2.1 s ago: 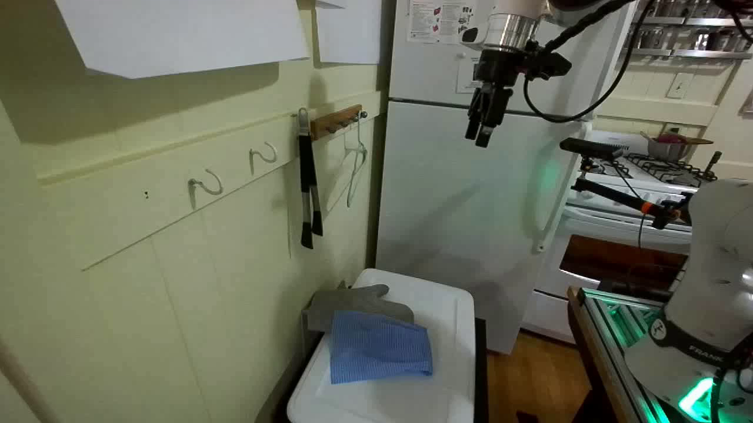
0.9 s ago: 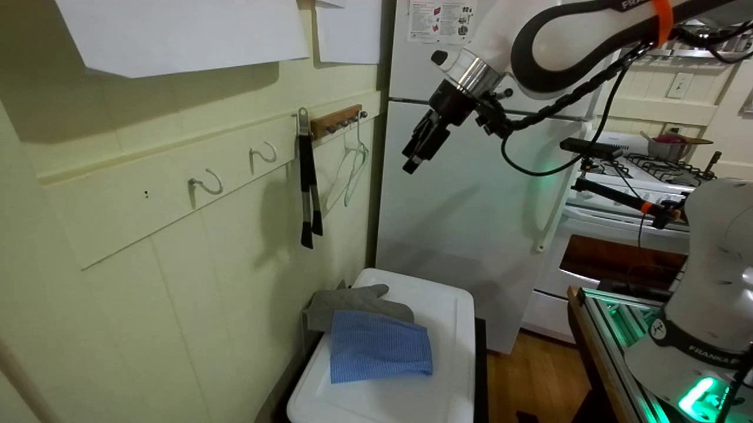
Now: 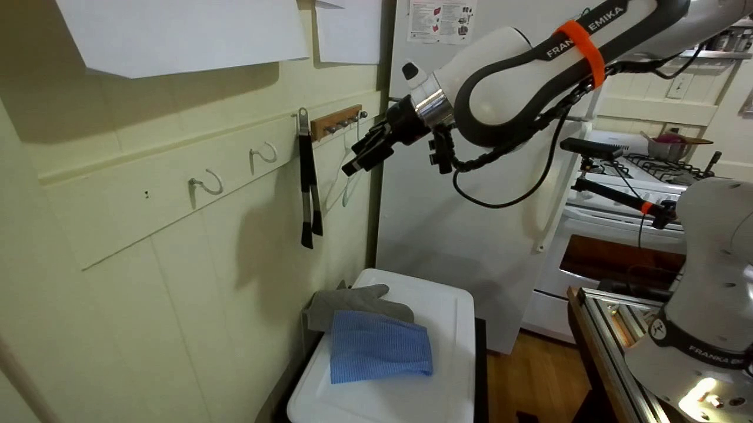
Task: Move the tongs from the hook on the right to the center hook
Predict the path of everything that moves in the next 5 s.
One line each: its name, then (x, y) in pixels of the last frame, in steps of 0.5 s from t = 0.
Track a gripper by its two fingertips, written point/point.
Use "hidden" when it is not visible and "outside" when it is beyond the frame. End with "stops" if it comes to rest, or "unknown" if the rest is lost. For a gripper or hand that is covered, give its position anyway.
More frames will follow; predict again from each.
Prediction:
gripper: (353, 152)/(346, 172) (345, 153)/(336, 174) (341, 151)/(331, 172) (336, 151)/(325, 171) (328, 154)/(316, 174) (316, 160)/(302, 180) (312, 166)/(301, 182) (317, 166)/(305, 186) (327, 172)/(316, 190) (329, 179)/(321, 199) (320, 173)/(311, 195)

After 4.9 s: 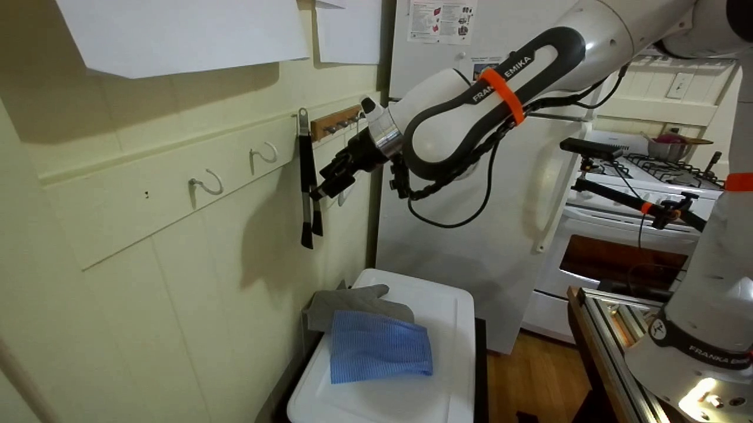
gripper: (321, 176)/(313, 198) (318, 171)/(308, 194) (309, 175)/(301, 192) (306, 178)/(304, 182) (309, 176)/(308, 178) (306, 175)/(305, 177) (306, 163)/(305, 166) (309, 157)/(305, 165) (310, 156)/(300, 178) (311, 163)/(298, 185) (313, 180)/(300, 201)

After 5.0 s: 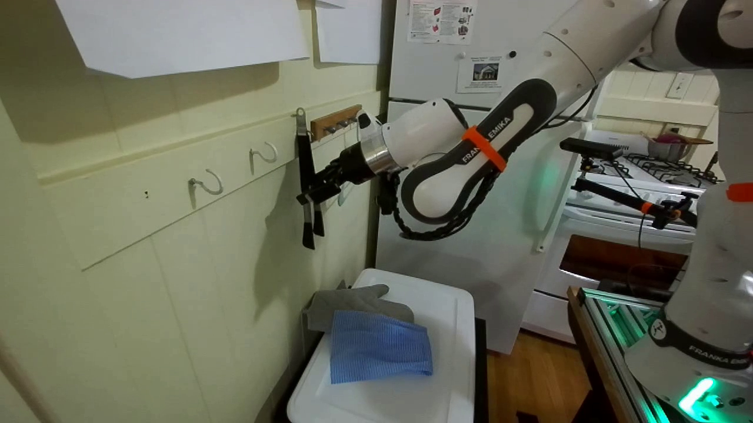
black and silver tongs: (309, 179) (310, 179) (310, 178) (309, 177) (309, 171) (311, 160) (317, 159) (322, 164) (323, 166) (320, 171) (313, 179)
gripper: (313, 180)/(300, 201) (307, 184)/(293, 202) (298, 188)/(288, 200) (295, 190)/(293, 192) (296, 187)/(295, 188) (296, 171)/(295, 173) (306, 171)/(304, 172) (312, 184)/(311, 185) (313, 184)/(312, 185) (311, 188)/(310, 189) (304, 198)/(303, 200)

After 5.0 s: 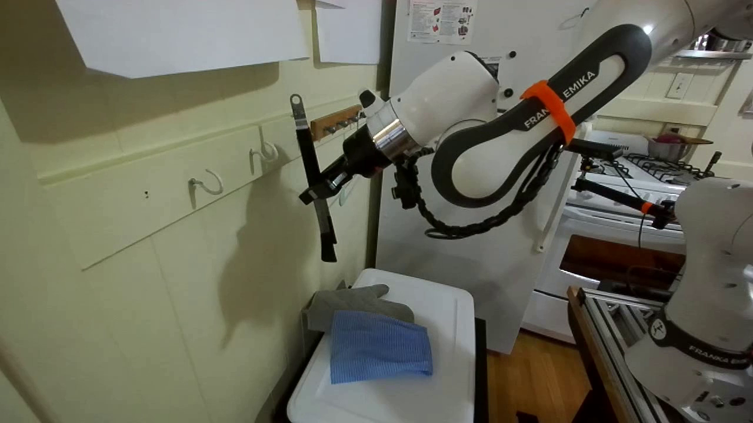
black and silver tongs: (313, 179) (296, 180) (284, 182) (280, 184) (276, 187) (275, 189) stops
gripper: (304, 198)/(303, 200) (287, 201)/(286, 203) (273, 203)/(271, 204) (265, 202)/(263, 204) (265, 207)/(263, 209) (264, 211)/(262, 213) (270, 224)/(268, 226) (283, 231)/(271, 243) (317, 219)/(298, 245) (345, 219)/(332, 245) (379, 217)/(373, 241)

